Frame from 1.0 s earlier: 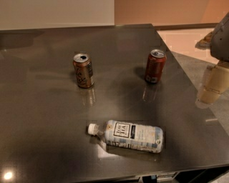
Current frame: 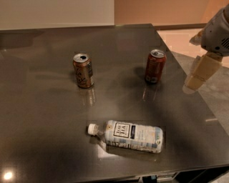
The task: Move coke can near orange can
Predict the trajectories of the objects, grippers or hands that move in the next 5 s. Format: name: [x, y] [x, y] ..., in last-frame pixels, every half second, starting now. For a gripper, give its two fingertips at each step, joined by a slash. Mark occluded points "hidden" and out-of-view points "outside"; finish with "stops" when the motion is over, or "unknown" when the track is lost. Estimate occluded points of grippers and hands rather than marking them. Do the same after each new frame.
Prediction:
red coke can: [155, 66] [155, 66] [155, 66] [155, 66] [155, 66] [154, 65] [146, 63] [133, 61] [117, 63] [110, 67] [106, 69]
robot gripper: [187, 91]/[191, 41] [176, 81]/[182, 40] [167, 77]/[175, 42] [161, 75]/[167, 45] [155, 74]/[160, 49] [152, 68]/[156, 53] [144, 65]/[147, 50] [131, 64]/[133, 48] [116, 65]/[117, 49] [108, 69]/[110, 52] [105, 72]/[105, 54]

